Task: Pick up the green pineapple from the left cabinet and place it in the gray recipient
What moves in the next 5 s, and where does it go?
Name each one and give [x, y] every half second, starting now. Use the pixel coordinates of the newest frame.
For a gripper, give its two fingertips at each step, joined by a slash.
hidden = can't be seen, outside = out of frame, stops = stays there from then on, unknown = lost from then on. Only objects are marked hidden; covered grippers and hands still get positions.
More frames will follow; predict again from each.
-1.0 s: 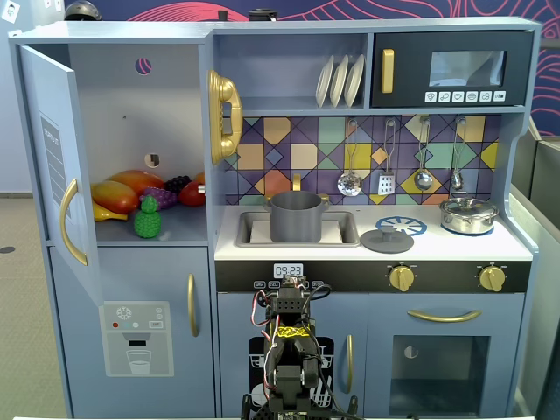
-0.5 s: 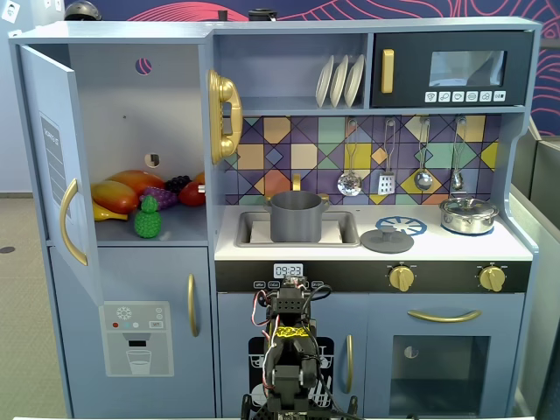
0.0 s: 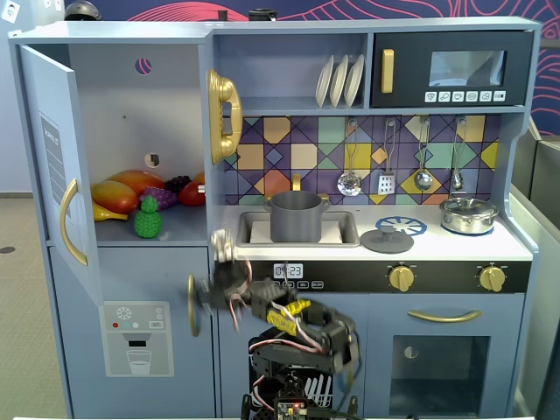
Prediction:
green toy pineapple: [148, 219] [148, 219] [148, 219] [148, 219] [132, 211] [172, 186] hidden hidden hidden hidden hidden
robot gripper: [187, 285]/[193, 283] [146, 247]/[176, 239] [141, 229]/[175, 223] [129, 225]/[163, 218] [118, 219]/[143, 212] [157, 196]/[185, 181] [222, 191]/[248, 184] [287, 186]/[310, 186] [277, 171]/[313, 179] [284, 231]/[304, 236] [291, 292]/[294, 292]

